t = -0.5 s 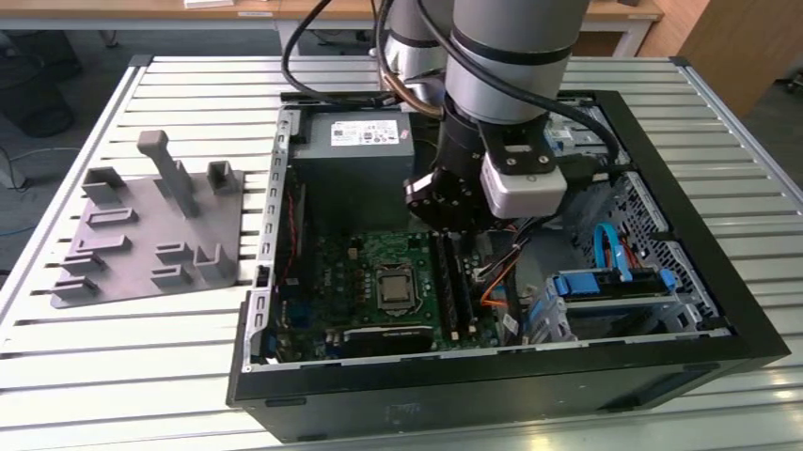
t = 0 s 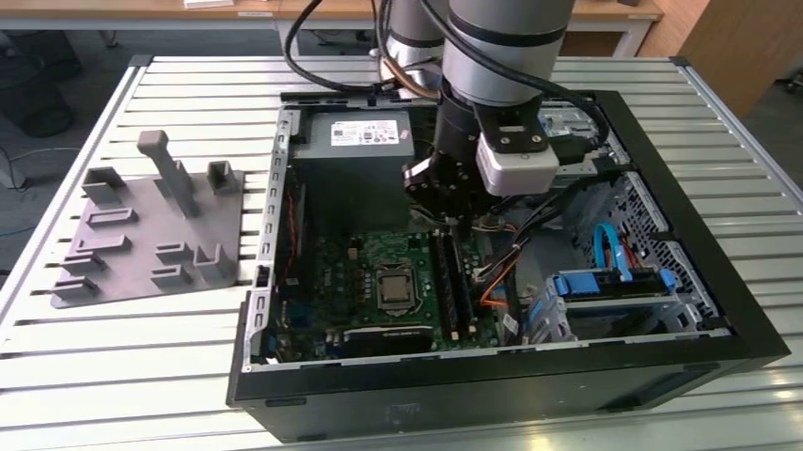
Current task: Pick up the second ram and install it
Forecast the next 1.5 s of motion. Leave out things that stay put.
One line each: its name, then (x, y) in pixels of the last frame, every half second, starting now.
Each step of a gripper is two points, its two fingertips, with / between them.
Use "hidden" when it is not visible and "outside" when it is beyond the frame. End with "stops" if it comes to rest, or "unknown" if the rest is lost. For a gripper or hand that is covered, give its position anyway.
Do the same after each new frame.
gripper: (460, 244)/(461, 244) (459, 234)/(459, 234) (456, 224)/(456, 224) (457, 215)/(457, 215)

